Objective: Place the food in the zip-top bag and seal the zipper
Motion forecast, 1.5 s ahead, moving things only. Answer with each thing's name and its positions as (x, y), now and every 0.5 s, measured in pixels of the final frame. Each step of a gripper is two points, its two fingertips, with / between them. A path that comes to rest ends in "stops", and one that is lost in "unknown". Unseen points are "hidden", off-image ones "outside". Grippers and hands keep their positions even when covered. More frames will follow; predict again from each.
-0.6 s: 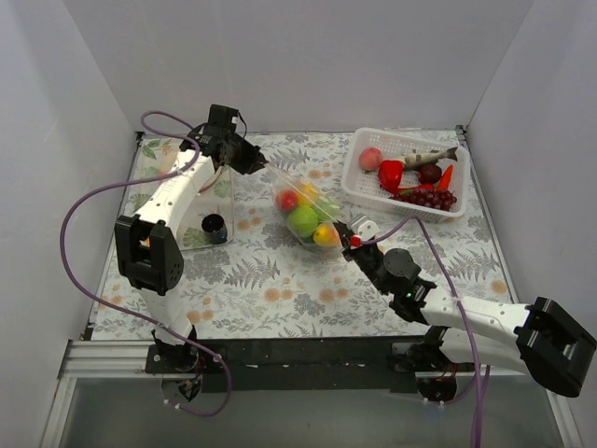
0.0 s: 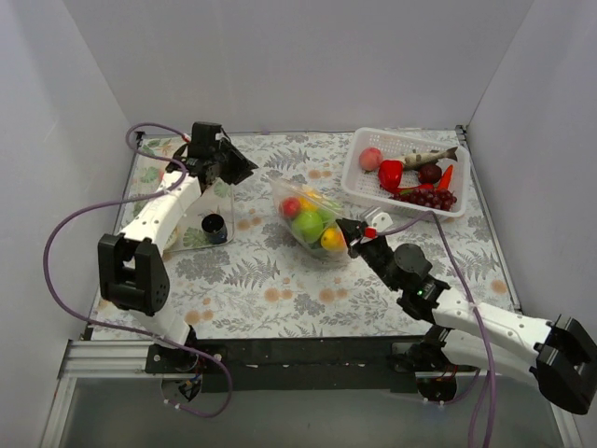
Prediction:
clear polka-dot zip-top bag of toy fruit: (310, 217) (311, 225) (283, 253) (277, 259)
robot's left gripper: (252, 172)/(256, 166) (239, 171)/(262, 151) (250, 175)/(277, 167) (247, 180)/(274, 173)
robot's right gripper: (337, 217)/(337, 217) (320, 254)/(342, 230) (327, 229)/(353, 214) (354, 205)/(378, 202)

